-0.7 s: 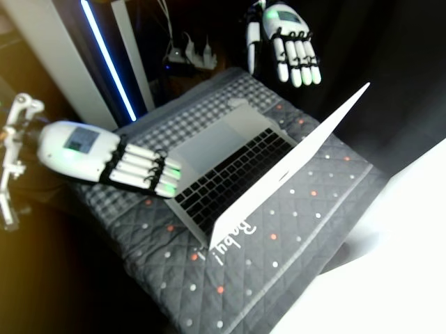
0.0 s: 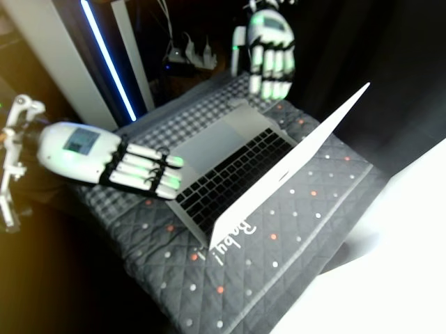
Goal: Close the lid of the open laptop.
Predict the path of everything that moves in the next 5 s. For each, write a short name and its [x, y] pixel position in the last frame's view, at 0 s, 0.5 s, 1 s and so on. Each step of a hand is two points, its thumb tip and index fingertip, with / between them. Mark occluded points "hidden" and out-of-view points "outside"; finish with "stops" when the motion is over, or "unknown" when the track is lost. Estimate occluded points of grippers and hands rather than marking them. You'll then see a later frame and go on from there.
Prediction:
silver laptop: [241, 169] [241, 169] [241, 169] [241, 169] [241, 169] [241, 169] [241, 167] [237, 159] [231, 156] [225, 158] [224, 162]
left robot hand: [130, 157]/[183, 162] [130, 156]/[184, 160] [132, 146]/[193, 148] [161, 121]/[234, 115] [220, 100]/[305, 88] [244, 128]/[344, 137] [236, 133]/[309, 162] [206, 110]/[263, 135] [182, 105]/[230, 123] [165, 115]/[204, 130] [153, 124]/[187, 137]
right robot hand: [234, 75]/[254, 94] [218, 84]/[234, 110] [210, 90]/[223, 119] [211, 90]/[223, 119] [211, 91]/[224, 119] [210, 94]/[225, 119] [210, 93]/[226, 119] [213, 90]/[229, 118] [224, 82]/[239, 101] [238, 71]/[253, 76] [253, 62]/[269, 64]

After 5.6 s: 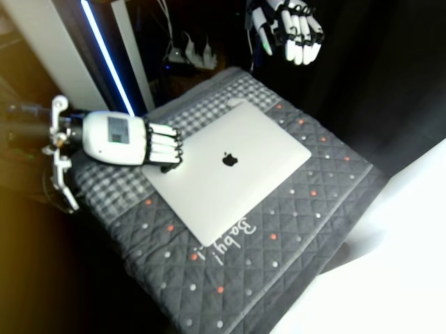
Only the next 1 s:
left robot hand: [144, 135]/[175, 147] [144, 133]/[187, 137] [141, 129]/[199, 126]
right robot hand: [270, 54]/[289, 60] [268, 52]/[295, 54] [260, 45]/[306, 36]

